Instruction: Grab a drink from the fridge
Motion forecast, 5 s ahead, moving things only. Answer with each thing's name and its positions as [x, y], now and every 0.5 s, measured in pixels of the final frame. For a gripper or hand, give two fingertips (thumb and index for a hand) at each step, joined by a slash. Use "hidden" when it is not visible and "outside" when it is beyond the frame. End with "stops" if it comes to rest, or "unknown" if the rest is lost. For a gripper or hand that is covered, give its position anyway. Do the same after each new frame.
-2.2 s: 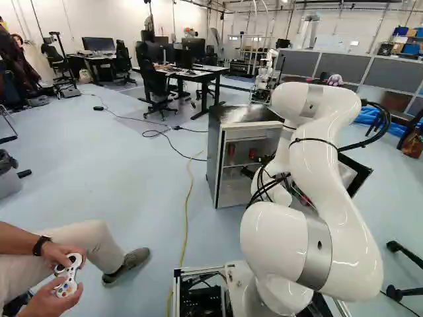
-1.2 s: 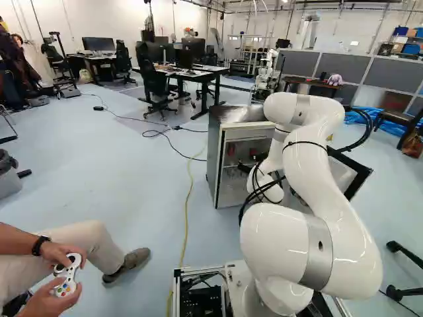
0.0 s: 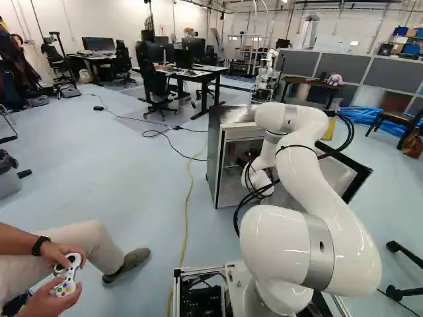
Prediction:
hand on the left: [63, 280]/[80, 283] [65, 278]/[80, 283] [65, 277]/[80, 283] [65, 278]/[80, 283] [63, 278]/[80, 283] [63, 278]/[80, 283] [62, 279]/[80, 283] [61, 281]/[80, 283] [59, 288]/[80, 283] stops
robot's right gripper: [239, 157]/[258, 158] [241, 156]/[259, 158] [242, 157]/[259, 158] [243, 156]/[257, 157] [243, 155]/[256, 157] [243, 154]/[257, 155] [246, 153]/[259, 155] stops

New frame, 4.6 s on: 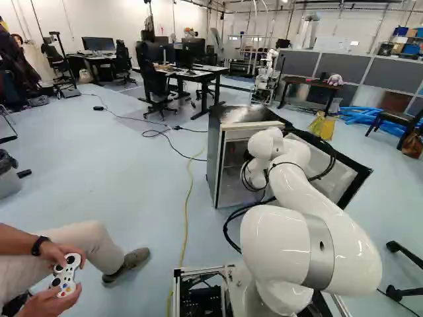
hand on the left: [59, 289]/[80, 283] [60, 287]/[80, 284] [61, 286]/[81, 285] [61, 286]/[81, 285] [60, 286]/[81, 285] [60, 286]/[80, 285] [60, 286]/[80, 285] [61, 285]/[80, 285] [62, 282]/[80, 285] stops

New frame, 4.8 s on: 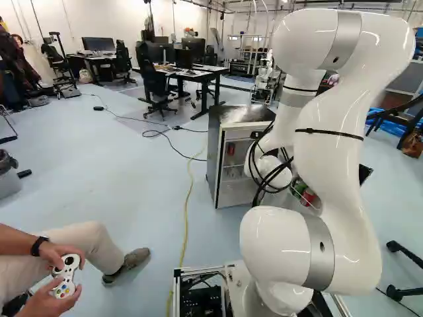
red soda can: hidden hidden hidden hidden [258, 125] [256, 121] [254, 118] [252, 116] stops
robot's right gripper: [253, 150]/[261, 151] [254, 144]/[262, 145] [255, 138]/[263, 139] [255, 131]/[264, 132] [255, 123]/[264, 123] [253, 120]/[261, 120] [251, 115]/[259, 116] [249, 113]/[257, 113] [247, 112]/[255, 113] [245, 112]/[257, 113] [241, 114]/[264, 115]

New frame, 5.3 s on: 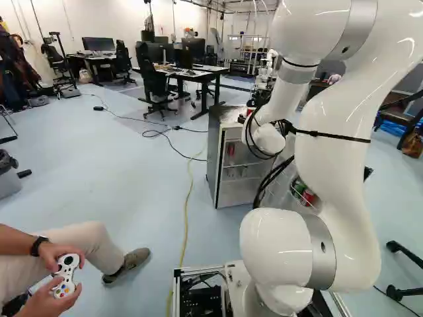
robot's right gripper: [242, 115]/[266, 116] [249, 115]/[274, 117] [261, 119]/[287, 122] [272, 121]/[298, 126] [281, 124]/[309, 130] [290, 126]/[318, 134] [299, 128]/[327, 138] [305, 134]/[332, 145] [315, 131]/[342, 144] [324, 131]/[350, 145] [327, 135]/[352, 151]

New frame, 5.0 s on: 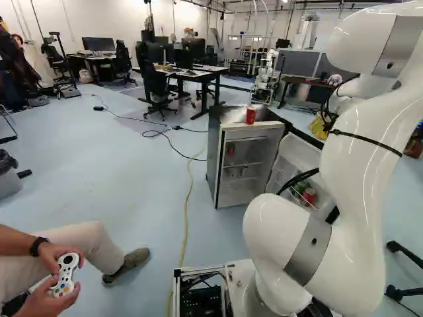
black mini fridge door: [312, 183] [312, 183] [311, 183] [309, 184] [308, 184] [304, 185] [299, 186] [293, 187] [287, 187] [280, 187] [273, 186]
robot's right gripper: [327, 135]/[352, 151] [323, 141]/[347, 157] [319, 144]/[343, 161] [319, 145]/[343, 162] [319, 146]/[343, 164] [317, 148]/[341, 166] [314, 149]/[338, 167] [310, 150]/[335, 169] [305, 151]/[331, 170] [300, 152]/[326, 170] [291, 153]/[318, 171]

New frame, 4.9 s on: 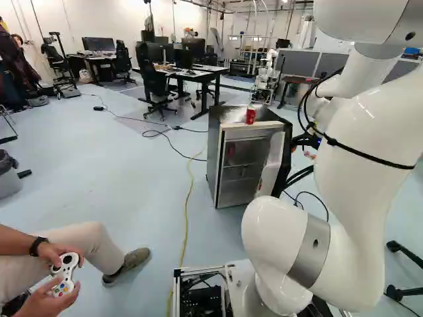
black mini fridge door: [274, 186] [267, 185] [262, 184] [259, 183] [256, 181] [255, 179] [253, 177] [252, 175] [252, 173] stops
robot's right gripper: [293, 153]/[320, 171] [284, 154]/[310, 171] [274, 154]/[301, 171] [266, 153]/[293, 168] [260, 150]/[286, 164] [255, 148]/[280, 161] [251, 145]/[276, 157] [247, 143]/[271, 154] [244, 141]/[268, 151] [243, 143]/[267, 153] [243, 145]/[266, 155]

